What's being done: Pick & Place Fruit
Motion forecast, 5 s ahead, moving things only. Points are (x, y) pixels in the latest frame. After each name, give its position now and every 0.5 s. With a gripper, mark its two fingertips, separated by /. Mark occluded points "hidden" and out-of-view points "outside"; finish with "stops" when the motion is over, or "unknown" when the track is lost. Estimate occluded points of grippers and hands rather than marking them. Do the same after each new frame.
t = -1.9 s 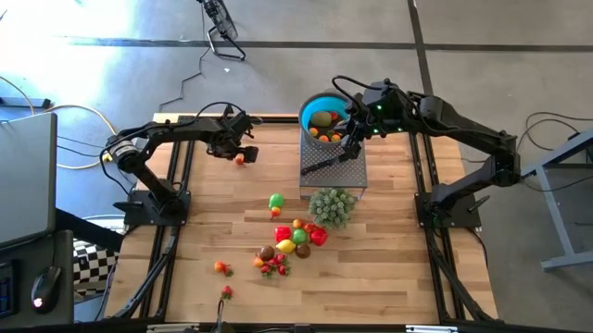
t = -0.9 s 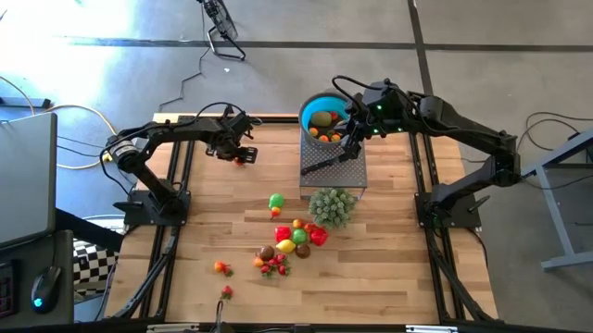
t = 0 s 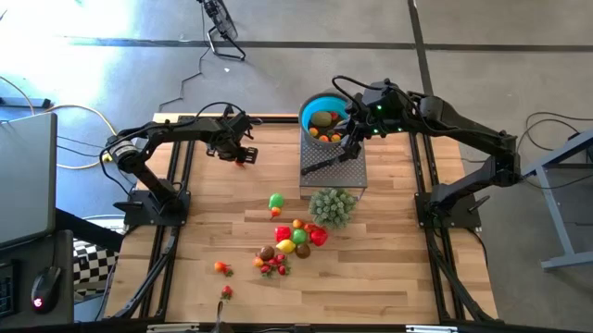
small orange-red peach: (239, 161) (255, 150) (272, 139) (289, 107) (301, 104) (308, 106) (307, 107) (306, 108) (306, 108) (309, 128) (315, 177)
robot's left gripper: (237, 160)/(242, 161) (251, 154)/(256, 155) (274, 138)/(277, 140) (288, 102)/(290, 105) (307, 97)/(308, 103) (309, 101)/(309, 107) (309, 103)/(309, 109) stops
robot's right gripper: (335, 130)/(335, 130) (335, 130)/(335, 130) (336, 134)/(336, 134) (333, 133)/(333, 133) (315, 135)/(315, 135) (316, 137)/(318, 133) (303, 128)/(307, 126) (302, 123)/(304, 121) (304, 122)/(304, 122) stops

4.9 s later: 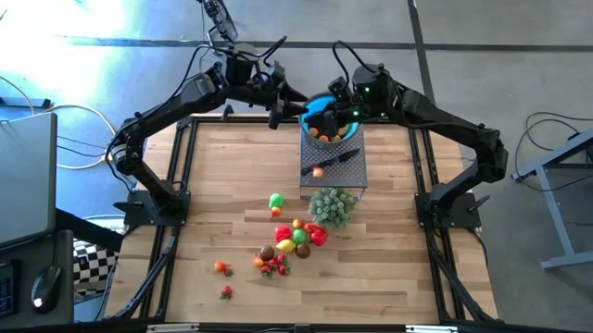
small orange-red peach: (318, 172) (304, 196) (295, 182) (290, 174) stops
robot's left gripper: (307, 100)/(308, 110) (300, 114)/(301, 123) (282, 134)/(284, 142) (272, 135)/(276, 144) (270, 144)/(274, 153) (270, 164)/(272, 168) (268, 164)/(269, 165) (268, 166)/(269, 168) (272, 165)/(273, 167) (273, 164)/(279, 175) (279, 169)/(285, 181)
robot's right gripper: (306, 120)/(306, 120) (321, 130)/(321, 130) (327, 141)/(327, 141) (329, 148)/(329, 148) (331, 152)/(331, 152) (342, 158)/(342, 158) (351, 141)/(351, 141) (358, 142)/(358, 142) (357, 141)/(357, 141) (356, 141)/(356, 140) (371, 139)/(371, 139)

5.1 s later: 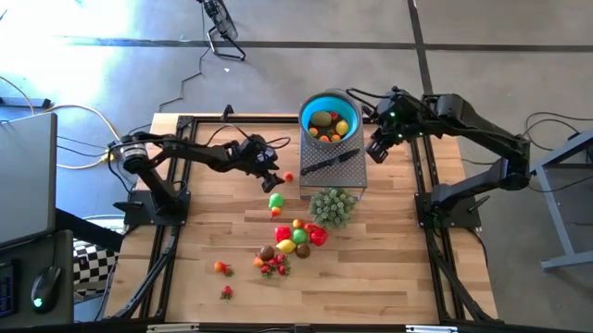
robot's left gripper: (279, 169)/(284, 182) (282, 170)/(286, 184) (285, 172)/(289, 187) (287, 172)/(291, 186) (287, 173)/(290, 182) (288, 175)/(290, 181) (289, 170)/(293, 181) (288, 169)/(293, 181) (288, 170)/(293, 182) (289, 172)/(292, 179) (293, 179)/(295, 184)

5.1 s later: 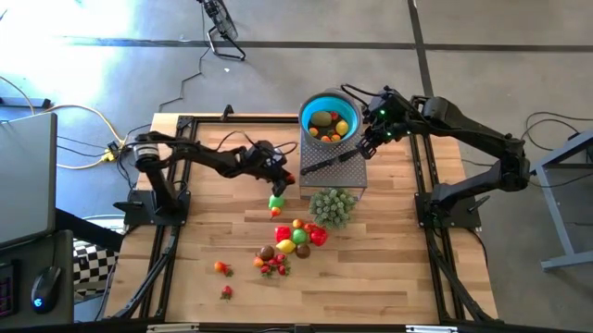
small orange-red peach: (289, 179) (284, 164) (275, 145) (275, 144) (295, 128) (309, 116) (316, 116) (316, 115) (322, 131) stops
robot's left gripper: (293, 177)/(295, 182) (287, 161)/(289, 166) (279, 140)/(280, 146) (280, 145)/(280, 150) (299, 127)/(301, 132) (312, 115)/(314, 119) (318, 114)/(321, 118) (318, 112)/(321, 116) (318, 112)/(323, 119) (320, 116)/(321, 118) (308, 125)/(308, 125)
robot's right gripper: (362, 136)/(362, 136) (359, 137)/(359, 136) (349, 129)/(349, 129) (340, 121)/(340, 121) (337, 114)/(337, 114) (333, 113)/(333, 112) (338, 110)/(338, 109) (340, 113)/(340, 112) (337, 116)/(343, 108) (339, 118)/(339, 118) (345, 117)/(345, 117)

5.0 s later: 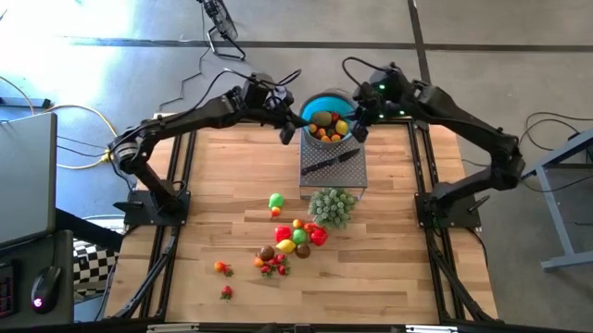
robot's left gripper: (308, 125)/(308, 125) (287, 139)/(287, 139) (284, 172)/(284, 172) (282, 198)/(282, 198) (281, 197)/(281, 197) (301, 193)/(301, 193) (304, 203)/(304, 203) (294, 206)/(294, 206) (267, 197)/(267, 197) (245, 201)/(245, 201) (223, 230)/(223, 230)
robot's right gripper: (345, 117)/(345, 117) (352, 126)/(352, 126) (346, 146)/(346, 146) (346, 163)/(346, 163) (346, 169)/(346, 169) (346, 170)/(346, 170) (344, 169)/(344, 169) (343, 162)/(343, 162) stops

